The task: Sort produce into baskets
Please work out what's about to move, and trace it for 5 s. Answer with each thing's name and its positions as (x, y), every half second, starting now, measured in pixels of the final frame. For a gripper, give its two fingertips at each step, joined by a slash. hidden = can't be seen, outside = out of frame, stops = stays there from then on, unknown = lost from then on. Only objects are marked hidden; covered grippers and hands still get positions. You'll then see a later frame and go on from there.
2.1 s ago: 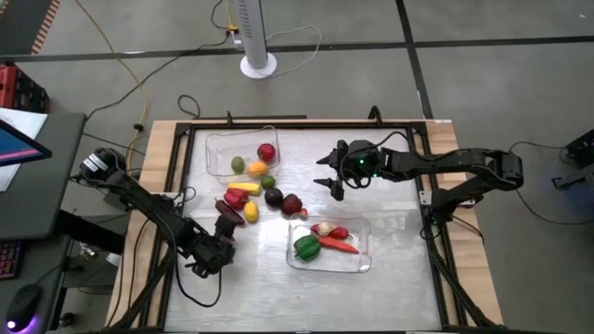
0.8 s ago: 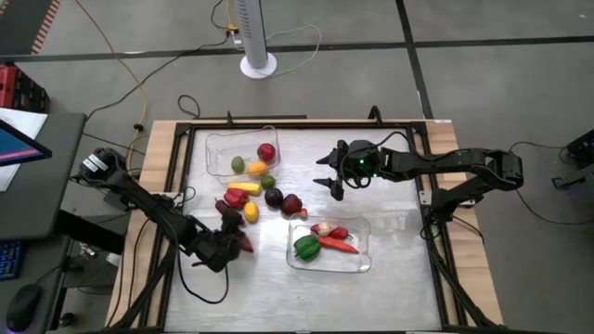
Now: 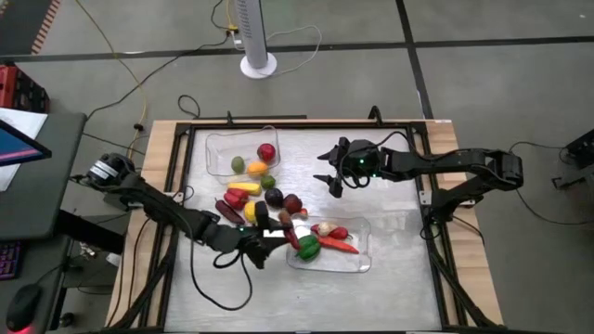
long reddish sweet potato: (290, 231) (298, 246) stops
yellow lemon: (251, 212) (251, 212) (251, 212) (251, 212) (251, 212) (258, 213) (252, 184) (240, 160) hidden (241, 172) (239, 173)
robot's left gripper: (293, 227)/(292, 238) (294, 213)/(293, 237) (252, 201)/(255, 222) (247, 200)/(255, 217) (246, 202)/(254, 217) (254, 207)/(258, 221) (247, 176)/(254, 190) (234, 152)/(243, 164) (229, 149)/(240, 165) (249, 185)/(252, 205) (252, 194)/(254, 213)

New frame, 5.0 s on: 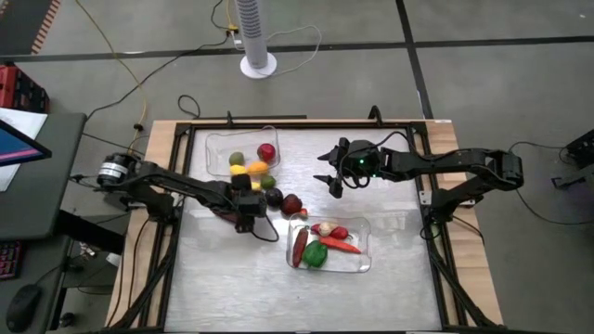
round dark purple vegetable: (274, 197) (274, 197) (274, 197) (274, 197) (274, 197) (294, 228) (303, 234) (307, 232) stops
robot's left gripper: (252, 194)/(254, 213) (264, 197)/(267, 216) (272, 187)/(276, 206) (273, 189)/(277, 207) (273, 189)/(275, 203) (296, 223)/(294, 240) (293, 209)/(292, 234) (268, 180)/(272, 197) (272, 180)/(270, 194) (268, 178)/(268, 192) (262, 184)/(263, 195)

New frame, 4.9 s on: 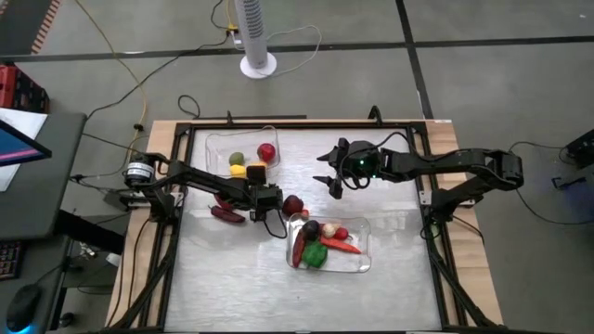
yellow corn cob: hidden hidden hidden (239, 191) (241, 196) hidden hidden hidden hidden hidden (300, 231)
robot's left gripper: (264, 183)/(265, 194) (260, 186)/(260, 194) (268, 186)/(268, 194) (250, 149)/(255, 159) (252, 178)/(253, 196) (251, 199)/(248, 212) (252, 197)/(250, 209) (249, 187)/(248, 198) (245, 186)/(244, 197) (260, 192)/(260, 199) (303, 227)/(300, 235)

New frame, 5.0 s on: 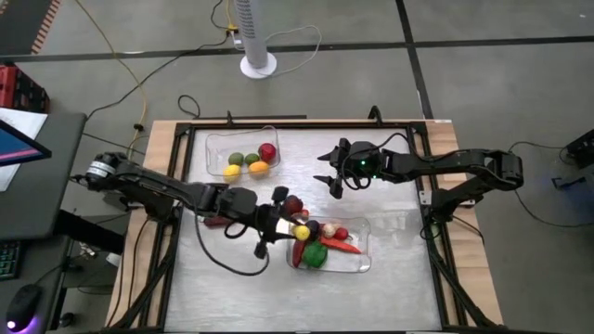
yellow corn cob: (300, 231) (303, 242) (295, 245) stops
dark red pomegranate: (292, 206) (292, 206) (292, 206) (293, 206) (293, 206) (293, 203) (294, 198) (304, 228) stops
robot's left gripper: (303, 227)/(300, 235) (311, 220)/(306, 239) (285, 187)/(286, 203) (292, 189)/(294, 209) (294, 195)/(296, 213) (293, 196)/(294, 209) (293, 187)/(293, 202) (302, 206)/(299, 229) (302, 208)/(301, 232) (311, 216)/(309, 241) (313, 220)/(312, 236)

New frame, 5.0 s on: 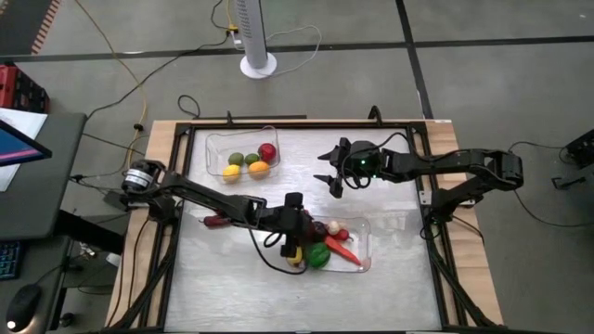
dark red pomegranate: (304, 230) (304, 227) (303, 229) (302, 229) (302, 229) (302, 229) (300, 230) (300, 231) (301, 230) (295, 214) (275, 174)
robot's left gripper: (313, 220)/(312, 236) (313, 224)/(312, 232) (308, 215)/(307, 239) (306, 216)/(304, 242) (282, 189)/(285, 213) (268, 180)/(272, 204) (267, 181)/(271, 204) (268, 183)/(271, 206) (268, 182)/(271, 206) (268, 184)/(271, 208) (260, 182)/(266, 204)
robot's right gripper: (313, 176)/(318, 158) (313, 176)/(318, 158) (314, 177)/(319, 159) (322, 208)/(321, 187) (315, 240)/(309, 220) (307, 237)/(297, 219) (309, 240)/(297, 221) (310, 238)/(297, 220) (308, 237)/(298, 223) (305, 226)/(298, 209) (273, 182)/(272, 163)

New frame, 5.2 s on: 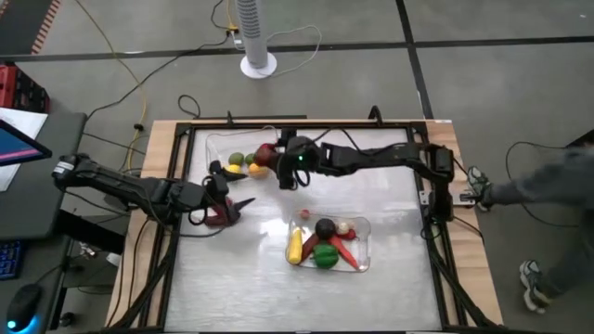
dark red pomegranate: (265, 155) (260, 150) (260, 163) stops
red bell pepper: (220, 203) (220, 203) (220, 203) hidden hidden hidden hidden (278, 204) (286, 213) (295, 221) (303, 228)
orange oval fruit: (258, 169) (258, 169) (248, 166) (243, 164) stops
robot's left gripper: (248, 177)/(255, 198) (241, 182)/(247, 202) (234, 193)/(240, 212) (235, 199)/(233, 219) (226, 197)/(217, 216) (222, 195)/(210, 211) (219, 192)/(211, 202) (276, 198)/(274, 213) (314, 222)/(310, 242) (300, 209)/(296, 232) (243, 204)/(245, 221)
robot's right gripper: (267, 165)/(268, 146) (262, 160)/(264, 138) (282, 165)/(285, 141) (299, 188)/(302, 165) (302, 202)/(304, 179) (302, 203)/(303, 179) (302, 202)/(303, 179) (319, 186)/(325, 163) (334, 175)/(343, 154) (331, 188)/(336, 167) (319, 190)/(323, 172)

